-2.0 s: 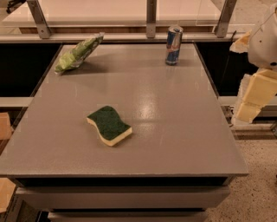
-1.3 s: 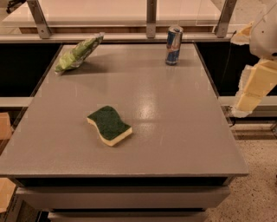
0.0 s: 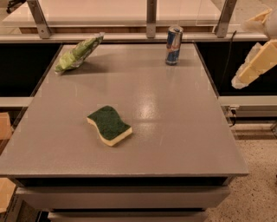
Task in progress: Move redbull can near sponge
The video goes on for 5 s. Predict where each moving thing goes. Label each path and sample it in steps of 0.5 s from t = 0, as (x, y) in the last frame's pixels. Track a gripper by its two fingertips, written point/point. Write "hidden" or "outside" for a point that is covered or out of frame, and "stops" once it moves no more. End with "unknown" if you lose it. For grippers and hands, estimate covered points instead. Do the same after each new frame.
white gripper with yellow fingers: (236, 85)/(243, 26) (228, 76)/(247, 26) (225, 73)/(248, 26) (217, 69)/(245, 24) (208, 63)/(241, 21) (201, 60)/(236, 23) (196, 59)/(231, 28) (192, 59)/(226, 31) (189, 57)/(222, 30) (184, 51)/(217, 27) (180, 49)/(212, 24)

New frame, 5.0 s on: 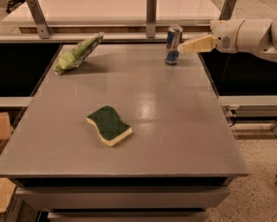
white gripper with yellow fingers: (180, 49)/(212, 24) (173, 48)/(204, 25) (165, 48)/(195, 26) (164, 47)/(194, 27) (163, 46)/(193, 27) (162, 47)/(192, 28) (161, 49)/(190, 31) (163, 44)/(178, 33) (164, 41)/(172, 33) (166, 39)/(171, 33) (169, 37)/(174, 31)

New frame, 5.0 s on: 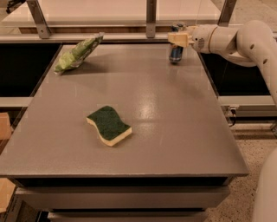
blue and silver Red Bull can: (177, 43) (180, 38) (182, 36) (184, 35) (185, 33) (182, 39) (174, 44) (165, 51) (159, 59) (155, 67) (151, 75)
white gripper with yellow fingers: (169, 37)/(174, 31) (172, 33)/(177, 26) (173, 30)/(178, 24) (175, 29)/(180, 22) (176, 27)/(181, 20) (172, 32)/(178, 24) (164, 39)/(171, 29) (154, 46)/(161, 35) (148, 54)/(155, 43) (142, 63)/(150, 52) (138, 71)/(146, 60)

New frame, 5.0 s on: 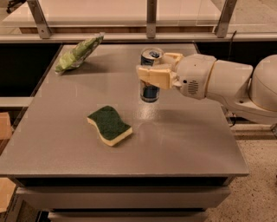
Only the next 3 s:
blue and silver Red Bull can: (151, 75) (149, 83) (148, 91) (148, 98) (148, 98) (146, 99) (144, 99)
white gripper with yellow fingers: (138, 71)/(146, 60) (137, 79)/(145, 69) (136, 87)/(144, 77) (137, 95)/(144, 84) (136, 95)/(143, 84) (134, 95)/(144, 83) (129, 97)/(146, 82)

